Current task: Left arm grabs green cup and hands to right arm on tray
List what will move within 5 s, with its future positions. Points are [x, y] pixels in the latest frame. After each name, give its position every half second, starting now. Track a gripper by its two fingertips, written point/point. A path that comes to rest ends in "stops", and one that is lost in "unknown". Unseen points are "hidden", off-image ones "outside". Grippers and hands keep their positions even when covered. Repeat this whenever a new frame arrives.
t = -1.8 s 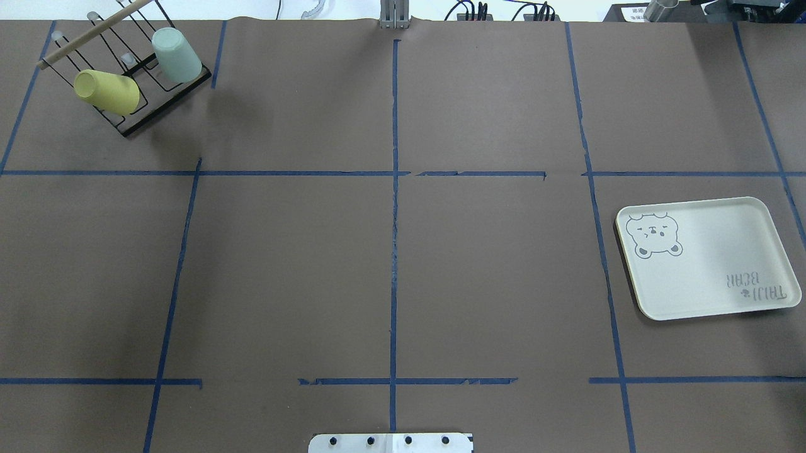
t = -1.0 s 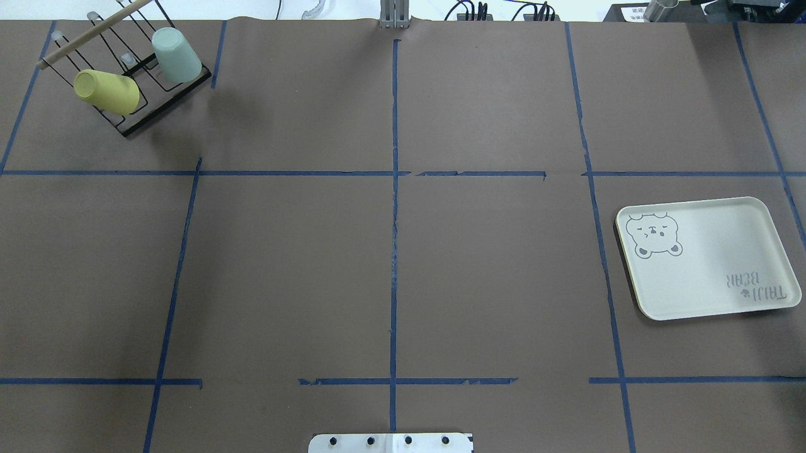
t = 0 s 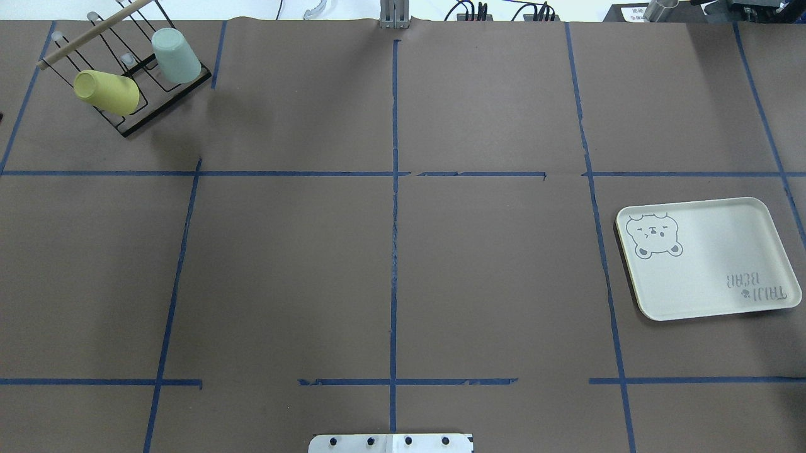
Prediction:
pale green cup: [176, 55] [176, 55] [176, 55] [176, 55] [176, 55] [173, 52] [158, 36] [168, 44] [267, 120] [360, 174] [401, 179]
robot's left gripper: outside/[7, 120] [79, 50]/[132, 57] [131, 23]/[179, 30] [148, 39]/[194, 44] [156, 47]/[200, 53] [165, 47]/[196, 51] [127, 7]/[163, 10] [148, 35]/[186, 35] [253, 129]/[292, 118] [348, 182]/[380, 159] [387, 183]/[402, 150]
robot's right gripper: outside outside outside outside outside outside outside outside [744, 223]/[783, 223] [617, 202]/[649, 220] [555, 171]/[580, 206]

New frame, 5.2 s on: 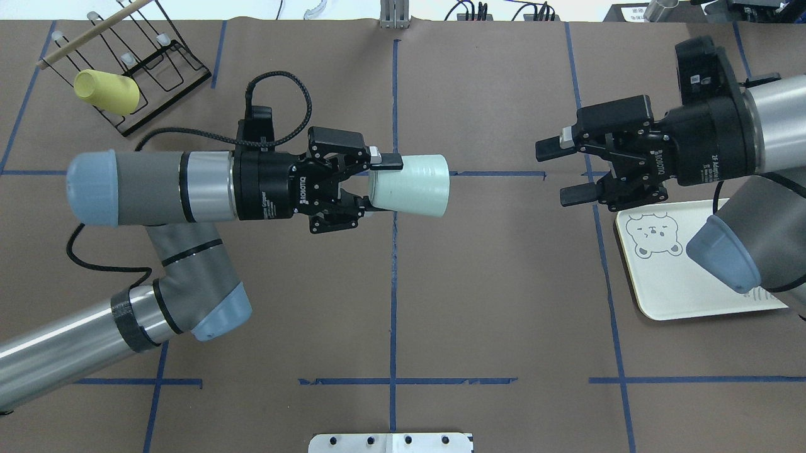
pale green cup: [411, 185] [414, 211] [412, 224] [423, 232] [434, 239] [437, 239] [437, 235] [438, 234] [519, 218] [619, 179] [674, 173]
robot's left gripper: [399, 201]/[406, 164] [407, 231]/[406, 192] [407, 242]/[403, 199] [418, 253]/[414, 210] [430, 261]/[427, 218] [432, 260]/[429, 216] [428, 258]/[424, 203] [422, 252]/[416, 189] [401, 231]/[397, 173] [379, 198]/[387, 149] [334, 186]/[362, 151]
robot's right gripper: [537, 157]/[560, 198] [504, 161]/[512, 211] [490, 178]/[491, 221] [475, 179]/[475, 222] [460, 184]/[461, 227] [451, 206]/[452, 221] [450, 217]/[450, 219] [452, 218]/[452, 219] [528, 202]/[528, 204] [627, 164]/[627, 165] [677, 160]/[678, 161]

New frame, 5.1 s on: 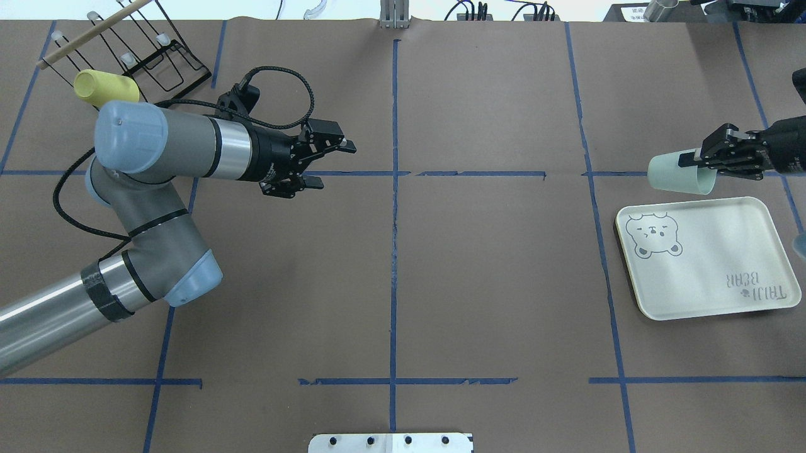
pale green cup: [681, 172] [728, 209] [732, 226] [729, 240] [725, 248] stops
robot's left gripper: [325, 182]/[355, 149] [273, 166]/[314, 142] [246, 162]/[289, 141] [244, 162]/[287, 141] [244, 161]/[288, 140] [239, 161]/[282, 140] [139, 160]/[184, 153] outside outside outside outside
robot's right gripper: [680, 163]/[681, 164] [716, 200]/[717, 201] [736, 238]/[738, 238] [718, 247]/[719, 247] [709, 248]/[710, 248] [698, 247]/[724, 240] [761, 218]/outside outside outside outside outside

